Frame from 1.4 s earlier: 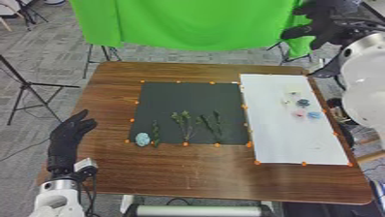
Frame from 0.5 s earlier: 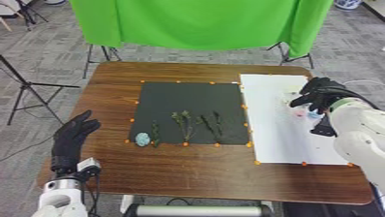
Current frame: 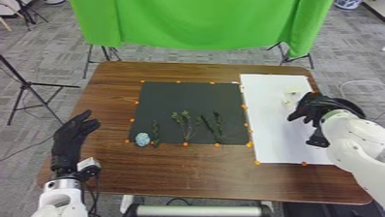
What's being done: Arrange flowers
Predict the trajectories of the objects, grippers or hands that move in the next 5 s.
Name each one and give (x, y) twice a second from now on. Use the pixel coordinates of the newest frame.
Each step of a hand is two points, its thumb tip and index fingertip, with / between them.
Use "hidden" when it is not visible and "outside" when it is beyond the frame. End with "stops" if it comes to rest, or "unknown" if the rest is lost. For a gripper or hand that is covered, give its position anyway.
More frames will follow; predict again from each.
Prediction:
pink flower: hidden hidden hidden (213, 71) (150, 87) (150, 109) (150, 112) (155, 113) (157, 113) stops
left robot hand: (100, 124)/(91, 111) (92, 123)/(82, 110) (85, 122)/(74, 109) (84, 124)/(73, 111) (96, 120)/(87, 107) (102, 121)/(93, 107) (105, 120)/(96, 107) (107, 120)/(98, 107) stops
right robot hand: (288, 119)/(297, 108) (275, 102)/(280, 95) (262, 85)/(262, 81) (217, 73)/(214, 70) (154, 88)/(150, 85) (153, 109)/(147, 106) (151, 112)/(145, 109) (157, 113)/(151, 109) (157, 112)/(151, 106) (156, 111)/(150, 102) (158, 85)/(156, 69)

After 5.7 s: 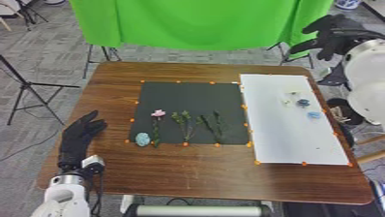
light blue flower: (314, 115) (314, 115) (314, 115) hidden hidden hidden (180, 90) (179, 103) hidden hidden (175, 112)
right robot hand: (290, 52)/(303, 31) (300, 87)/(312, 73) (306, 112)/(316, 102) (303, 120)/(310, 112) (284, 87)/(289, 82) (220, 81)/(222, 75) (175, 91)/(174, 85) (175, 107)/(172, 101) (176, 112)/(171, 107) stops

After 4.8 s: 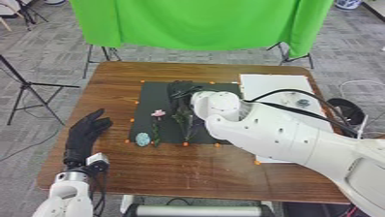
small cream flower: (286, 102) (286, 102) hidden hidden (286, 102) hidden (273, 99) (221, 82) (191, 103) (194, 109) (194, 116)
right robot hand: (175, 115)/(170, 108) (175, 102)/(172, 91) (191, 88)/(191, 73) (230, 94)/(234, 81) (269, 101)/(278, 88) (279, 107)/(285, 99) (268, 101)/(272, 99) (221, 85)/(221, 79) (191, 104)/(188, 99) (193, 110)/(190, 104) (198, 109)/(194, 102)

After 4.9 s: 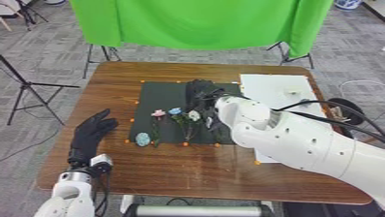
dark blue-gray flower: (303, 103) (303, 103) (303, 103) (303, 103) hidden hidden hidden hidden (210, 102) (210, 107) (210, 112)
right robot hand: (192, 111)/(187, 104) (222, 102)/(224, 93) (252, 94)/(260, 81) (282, 85)/(297, 70) (288, 98)/(298, 86) (295, 111)/(299, 102) (298, 110)/(301, 105) (250, 77)/(254, 72) (208, 101)/(213, 99) (207, 106)/(213, 104) (209, 107)/(215, 103)

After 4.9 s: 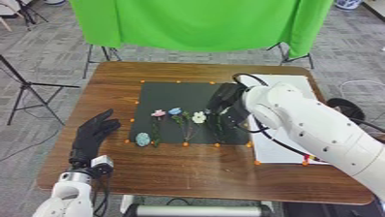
large white flower: hidden hidden hidden hidden hidden (288, 93) (264, 100) (240, 106) (232, 120) (228, 123) (227, 124)
left robot hand: (120, 124)/(112, 110) (121, 124)/(113, 110) (121, 124)/(113, 110) (121, 124)/(113, 110) (122, 124)/(114, 110) (121, 124)/(113, 110) (117, 123)/(109, 110) (112, 121)/(104, 110) (103, 116)/(96, 107) (102, 115)/(96, 105) (108, 112)/(101, 103)
right robot hand: (207, 110)/(212, 108) (219, 92)/(226, 85) (230, 74)/(240, 62) (249, 78)/(257, 67) (269, 88)/(276, 79) (280, 97)/(286, 90) (256, 101)/(263, 94) (233, 105)/(239, 99) (226, 120)/(232, 114) (223, 124)/(228, 117) (227, 103)/(236, 94)

